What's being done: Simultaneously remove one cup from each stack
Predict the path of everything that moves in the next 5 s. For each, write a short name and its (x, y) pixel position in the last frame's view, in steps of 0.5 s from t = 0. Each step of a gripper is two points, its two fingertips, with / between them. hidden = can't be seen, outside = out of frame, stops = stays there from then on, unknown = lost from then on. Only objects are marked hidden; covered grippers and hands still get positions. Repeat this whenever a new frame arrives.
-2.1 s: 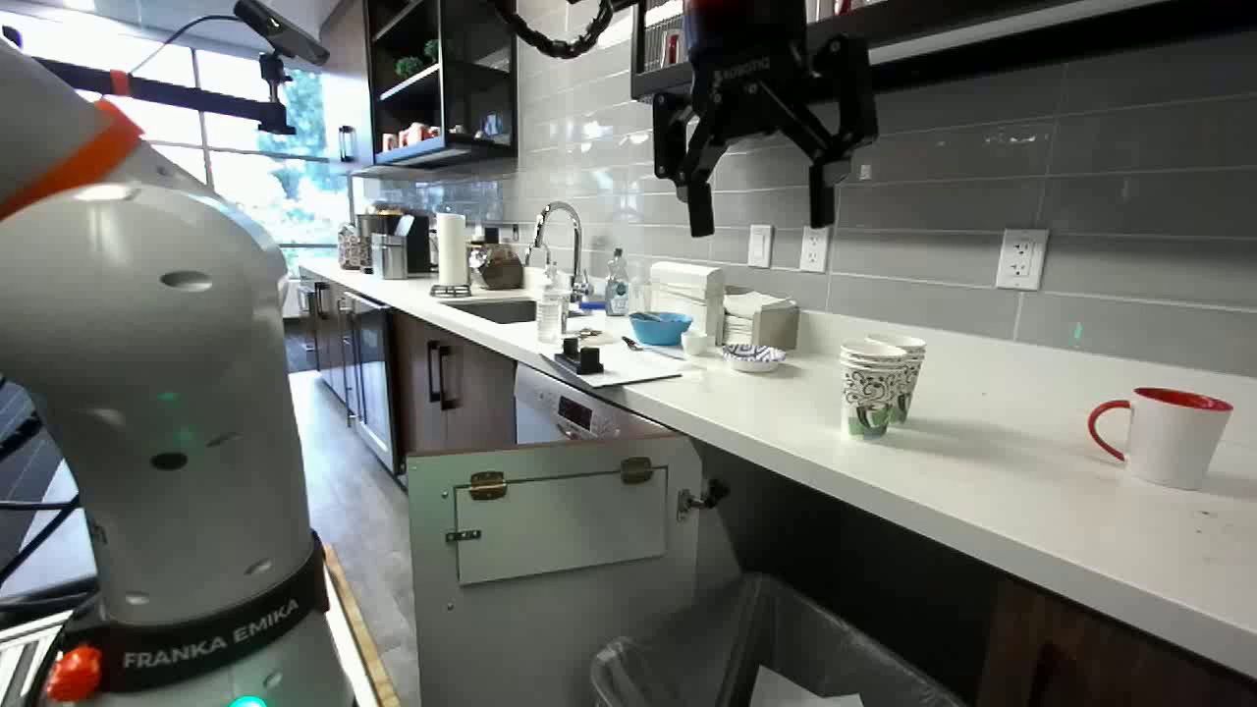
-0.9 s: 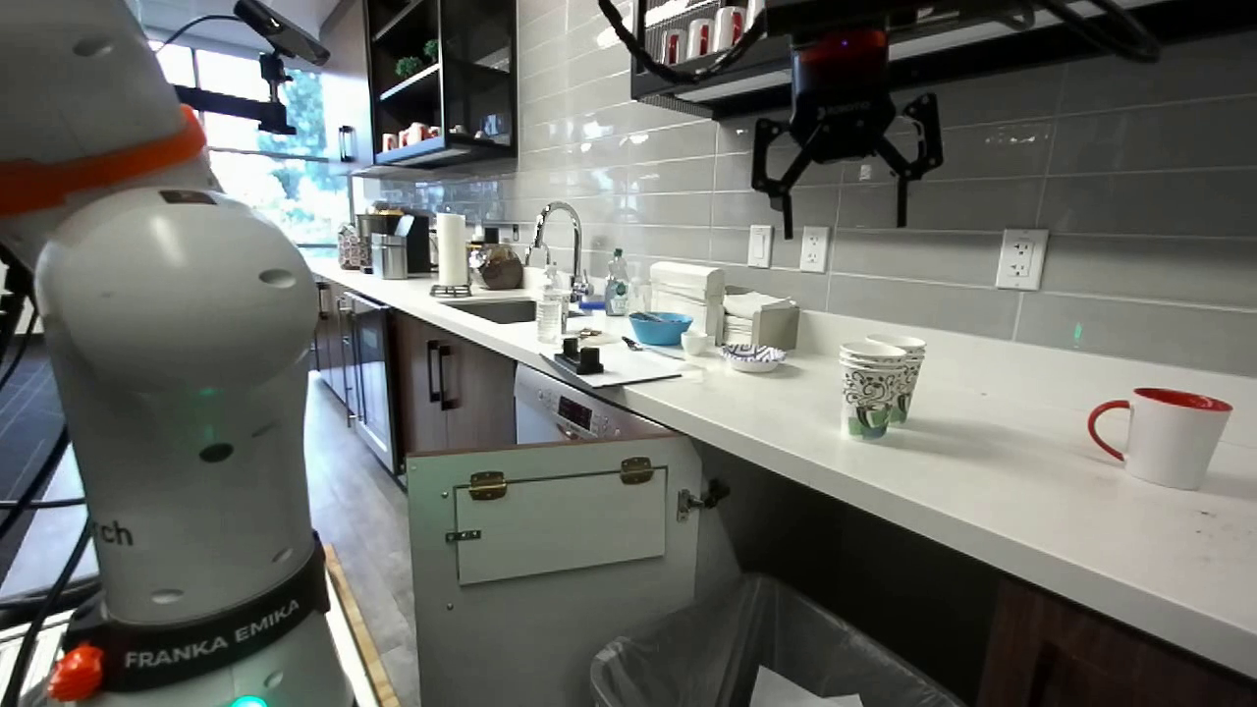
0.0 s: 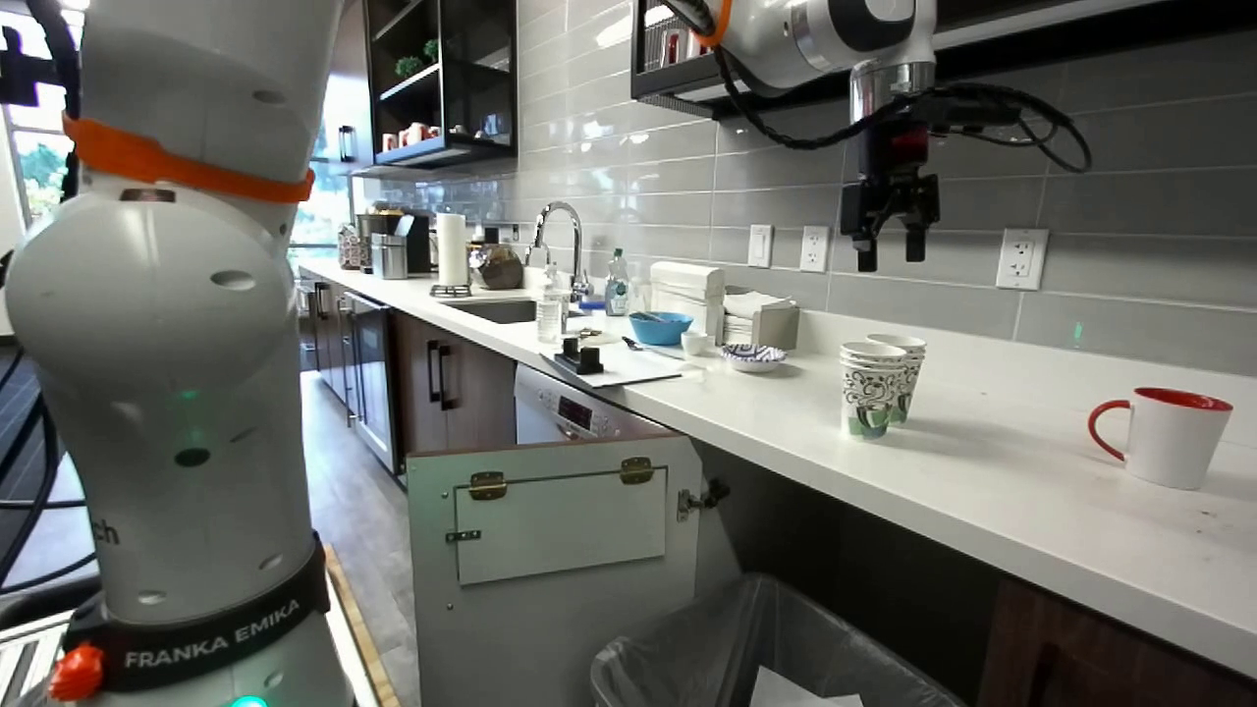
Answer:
gripper: (916, 262)/(871, 272) (906, 262)/(876, 271) (893, 256)/(864, 276) (884, 291)/(858, 311) (889, 303)/(866, 324) (892, 316)/(871, 337) (898, 322)/(879, 342) (896, 329)/(880, 344) (892, 339)/(879, 351) stops

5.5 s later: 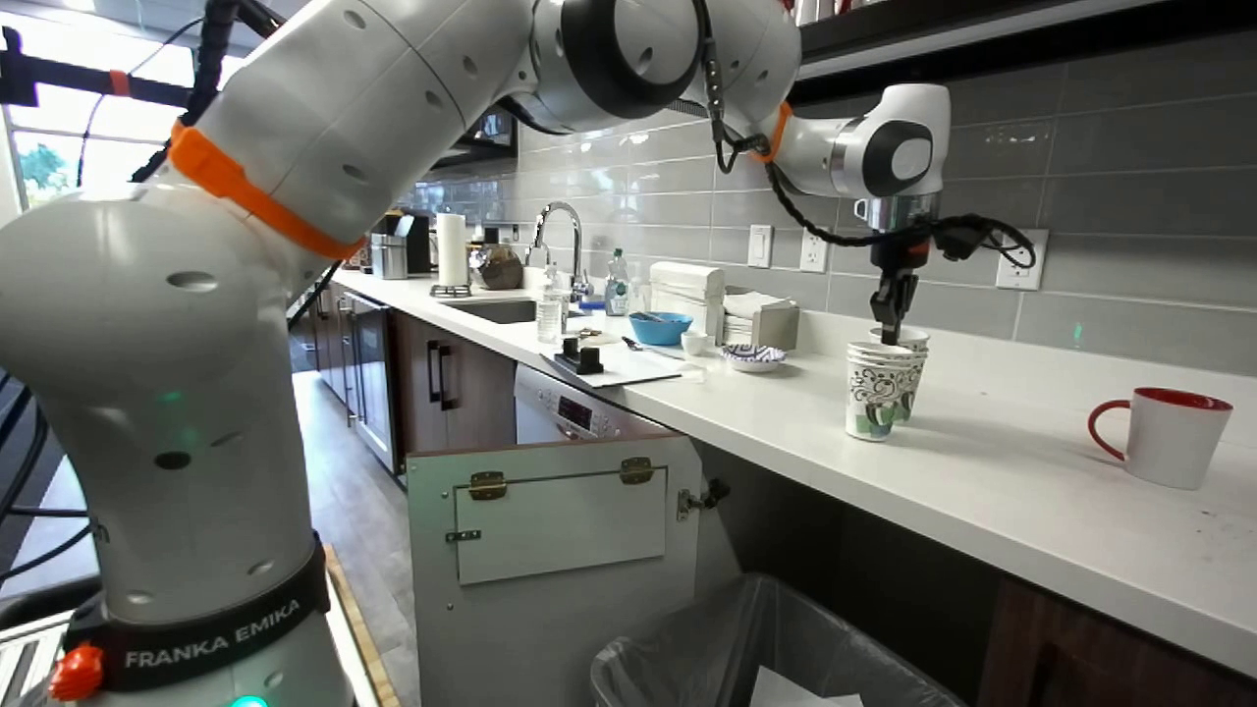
gripper: (891, 343)/(891, 344) (893, 341)/(889, 345) (897, 333)/(886, 346) (905, 320)/(892, 335) (908, 320)/(897, 334) (904, 334)/(894, 347) (897, 343)/(888, 352) stops

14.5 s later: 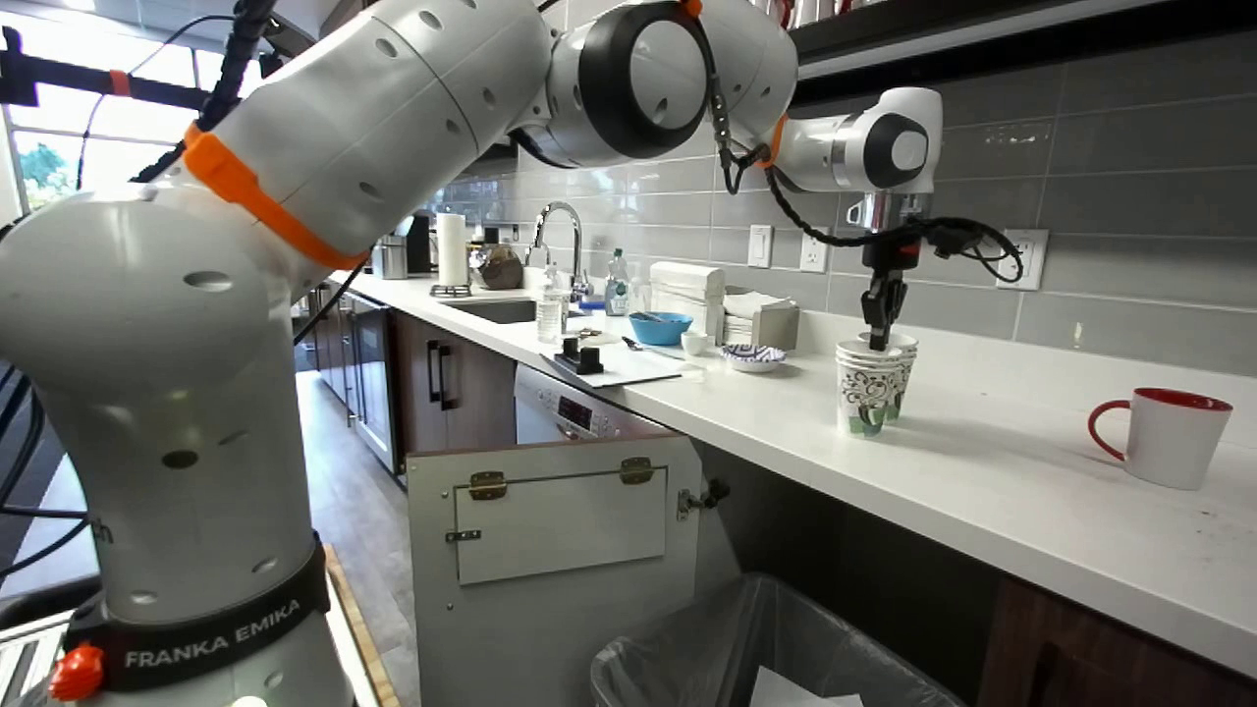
stack of patterned paper cups: (866, 387) (864, 386) (862, 386) (860, 385) (851, 387) (845, 387) (845, 380) (846, 373) (850, 363) (851, 348) (816, 344)
stack of patterned paper cups: (886, 375) (884, 374) (882, 374) (880, 373) (877, 377) (874, 378) (874, 372) (874, 367) (879, 356) (880, 340) (843, 336)
gripper: (881, 349)/(879, 350) (881, 348)/(879, 349) (882, 339)/(881, 340) (876, 344)/(875, 345) (868, 349)/(866, 349) (865, 348)/(863, 348) (863, 338)/(861, 339) (863, 334)/(861, 335) (868, 324)/(866, 325) (874, 310)/(873, 311) (840, 309)/(839, 310)

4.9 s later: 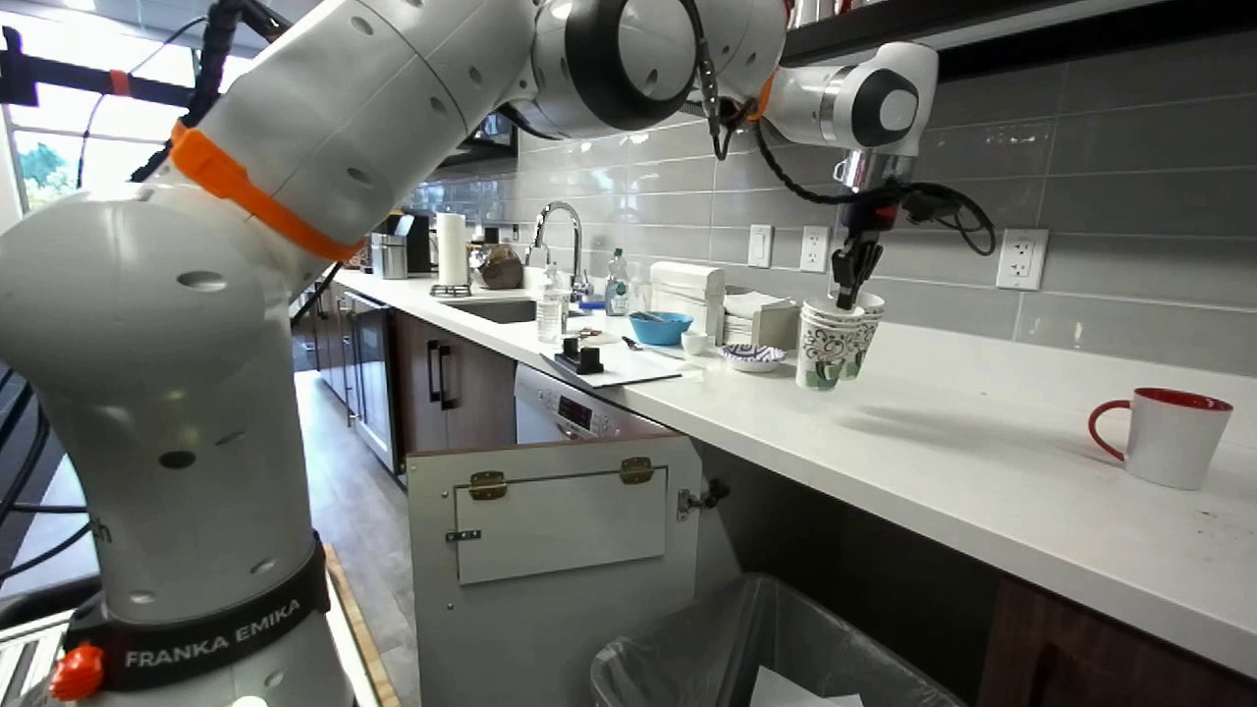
stack of patterned paper cups: (825, 344) (794, 344) (795, 356) (799, 369) (817, 373) (838, 375) (849, 380) (854, 392) (857, 398) stops
stack of patterned paper cups: (850, 336) (821, 336) (825, 350) (831, 364) (853, 369) (879, 371) (892, 375) (897, 383) (899, 388) stops
gripper: (847, 308)/(846, 309) (825, 319)/(823, 320) (827, 334)/(825, 335) (834, 357)/(832, 357) (858, 365)/(856, 366) (879, 362)/(877, 363) (887, 353)/(885, 354) (886, 356)/(883, 357) (886, 361)/(884, 361) (889, 359)/(888, 359) (892, 352)/(890, 352)

